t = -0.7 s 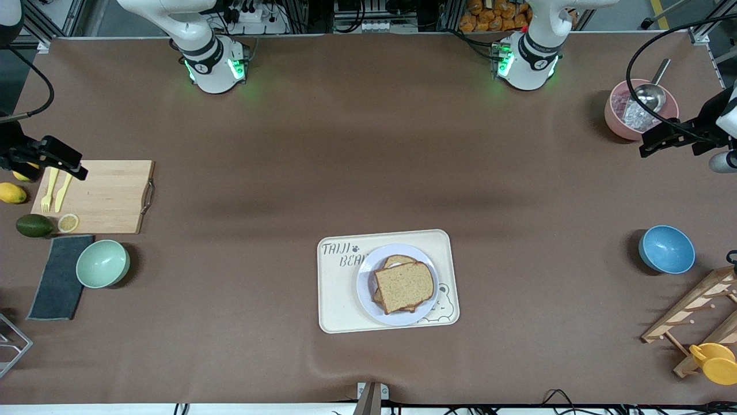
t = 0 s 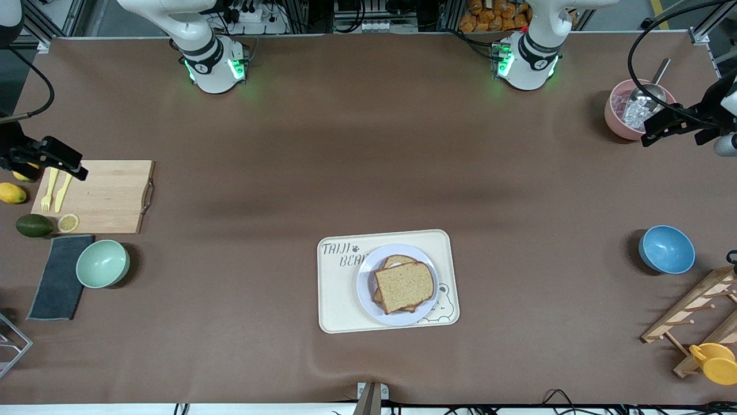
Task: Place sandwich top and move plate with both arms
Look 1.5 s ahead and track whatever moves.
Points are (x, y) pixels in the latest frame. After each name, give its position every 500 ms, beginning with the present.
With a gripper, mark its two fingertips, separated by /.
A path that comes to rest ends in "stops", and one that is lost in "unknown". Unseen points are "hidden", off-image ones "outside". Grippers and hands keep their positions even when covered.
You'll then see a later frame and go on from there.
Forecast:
robot's left gripper: (645, 143)/(694, 141) (637, 136)/(687, 135) (628, 137)/(677, 136) (628, 137)/(677, 136)

